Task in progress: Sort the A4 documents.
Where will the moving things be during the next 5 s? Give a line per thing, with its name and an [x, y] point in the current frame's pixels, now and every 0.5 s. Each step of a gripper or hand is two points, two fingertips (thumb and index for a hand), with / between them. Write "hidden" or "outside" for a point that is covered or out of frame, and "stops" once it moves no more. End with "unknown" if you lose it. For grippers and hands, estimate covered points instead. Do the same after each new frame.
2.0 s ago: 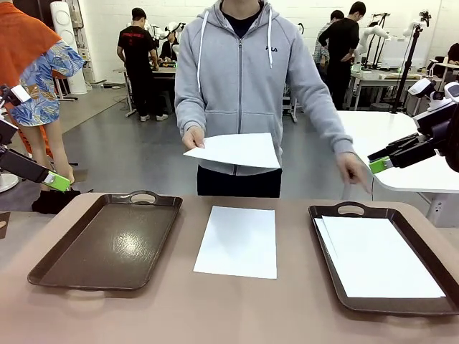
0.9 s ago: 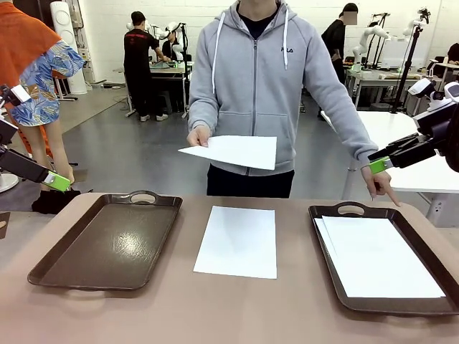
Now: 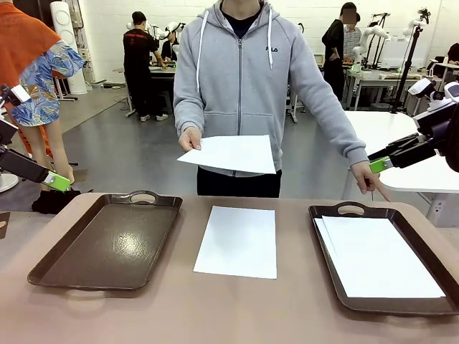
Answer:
white paper sheet: [232, 153] [237, 151] [240, 150] [240, 149] [241, 148] [241, 148] [239, 148] [236, 149] [236, 149] [237, 151] [239, 159]
hand on the left: [199, 148]/[191, 153] [203, 148]/[196, 153] [205, 148]/[198, 153] [205, 147]/[198, 152] [206, 146]/[198, 152] [206, 145]/[199, 152] [204, 146]/[197, 152] [203, 146]/[196, 152] [203, 147]/[196, 153] [204, 148]/[197, 154] [203, 156]/[199, 162]
robot's right gripper: [370, 161]/[371, 168] [366, 164]/[366, 168] [338, 163]/[338, 151] [318, 170]/[316, 148] [300, 167]/[299, 141] [278, 166]/[279, 138] [265, 166]/[264, 137] [255, 163]/[255, 140] [254, 157]/[254, 149] [254, 154]/[254, 153] [255, 156]/[255, 155]

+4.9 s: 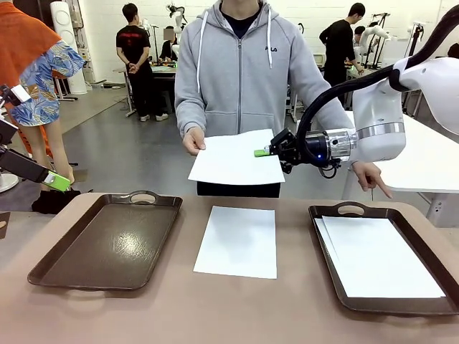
white paper sheet: [237, 157] [247, 166] [247, 166] [252, 165] [257, 164] [263, 163] [318, 194] [357, 220] [365, 240] [371, 249] [375, 253]
hand on the left: [204, 148]/[197, 155] [200, 184]/[204, 193] [186, 193]/[181, 195] [187, 193]/[182, 195] stops
hand on the right: [365, 191]/[392, 198] [364, 191]/[389, 199] [362, 193]/[388, 201] [362, 193]/[388, 201] [362, 194]/[387, 202] [361, 195]/[387, 203] [362, 193]/[387, 201] [363, 192]/[388, 200] [362, 191]/[387, 200] [362, 191]/[387, 199] [322, 186]/[338, 193]
robot's right gripper: [255, 155]/[255, 154] [255, 155]/[255, 155] [256, 155]/[256, 155] [256, 155]/[256, 155] [256, 155]/[256, 155] [274, 150]/[274, 150] [330, 176]/[330, 176] [364, 202]/[364, 202] [374, 222]/[374, 222] [390, 236]/[390, 236] [385, 244]/[385, 243]

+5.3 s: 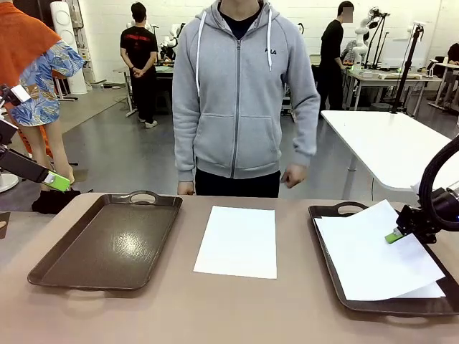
hand on the right: [282, 181]/[289, 187] [283, 189]/[289, 193] [283, 195]/[290, 197] [284, 194]/[291, 196] [284, 193]/[291, 195] [283, 193]/[290, 195] [282, 193]/[289, 195] [281, 193]/[287, 195] stops
robot's right gripper: [388, 243]/[387, 241] [392, 243]/[383, 232] [404, 242]/[387, 223] [413, 241]/[392, 224] [422, 232]/[397, 220] [419, 228]/[394, 217] [420, 229]/[395, 217] [420, 229]/[395, 217] [420, 229]/[395, 217] [420, 229]/[395, 217] [425, 213]/[400, 203]

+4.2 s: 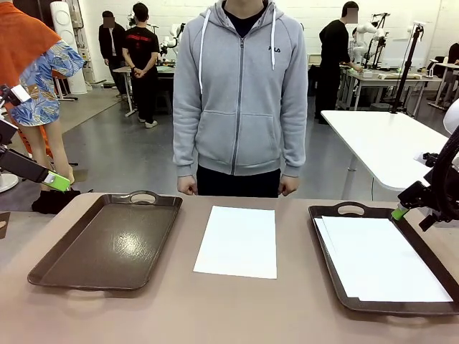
white paper sheet: [239, 242] [239, 242] [239, 242] [239, 242] [239, 242] [239, 242] [239, 242] [239, 242] [239, 242] [238, 241] [229, 234]
hand on the left: [196, 193]/[189, 194] [196, 193]/[190, 194] [197, 193]/[191, 194] [197, 193]/[191, 194] [197, 193]/[191, 194] [198, 193]/[192, 194] [200, 191]/[198, 191] [206, 190]/[209, 187] [218, 207]/[209, 206] [220, 208]/[211, 208] [214, 195]/[210, 198]
hand on the right: [278, 193]/[285, 195] [278, 193]/[285, 195] [278, 193]/[285, 195] [278, 193]/[285, 196] [278, 193]/[284, 196] [278, 193]/[285, 196] [280, 193]/[286, 196] [282, 194]/[287, 197] [281, 195]/[286, 197] [282, 195]/[288, 196] [273, 182]/[271, 191]
robot's right gripper: [420, 229]/[395, 217] [420, 229]/[395, 217] [430, 192]/[407, 183] [412, 161]/[403, 159] [411, 157]/[406, 157] [415, 163]/[413, 165] stops

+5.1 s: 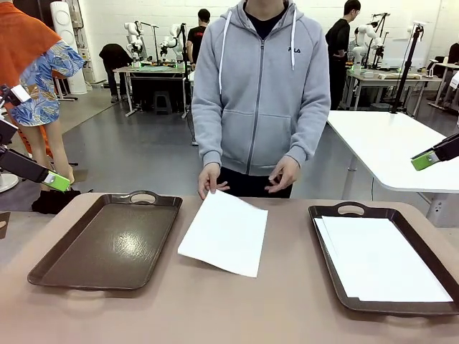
white paper sheet: [227, 233] [238, 203] [248, 173] [251, 171] [244, 175] [245, 173] [228, 171] [230, 173] [232, 174] [231, 184] [230, 188]
hand on the left: [213, 192]/[209, 196] [216, 175]/[214, 182] [218, 159]/[219, 168] [217, 159]/[220, 167] [215, 160]/[211, 165] [214, 159]/[214, 166] [214, 159]/[207, 164] [210, 161]/[204, 165] [206, 163]/[202, 166] [205, 166]/[199, 168] [206, 169]/[201, 171]
hand on the right: [271, 178]/[267, 189] [271, 169]/[270, 177] [270, 159]/[273, 165] [270, 161]/[275, 166] [270, 161]/[276, 166] [268, 163]/[274, 166] [279, 163]/[285, 169] [313, 175]/[328, 183] [347, 187]/[371, 198] [359, 184]/[386, 191] [365, 185]/[393, 192]

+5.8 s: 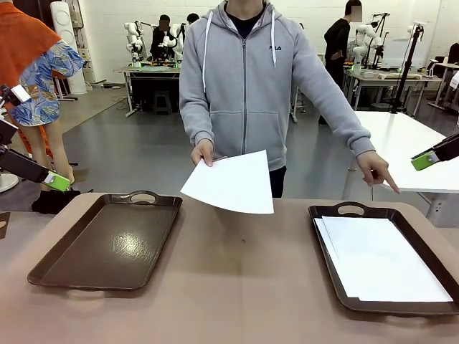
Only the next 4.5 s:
hand on the right: [371, 185]/[399, 193] [371, 186]/[399, 193] [370, 187]/[398, 194] [372, 188]/[400, 196] [370, 191]/[399, 200] [359, 194]/[386, 204] [355, 194]/[382, 205] [356, 193]/[383, 205] stops
robot's right gripper: [416, 163]/[413, 165] [414, 163]/[412, 165] [354, 173]/[350, 165] [312, 185]/[311, 158] [287, 190]/[284, 162] [268, 201]/[264, 173] [258, 194]/[256, 167] [253, 190]/[252, 175] [253, 183]/[253, 179] [253, 181]/[253, 181]

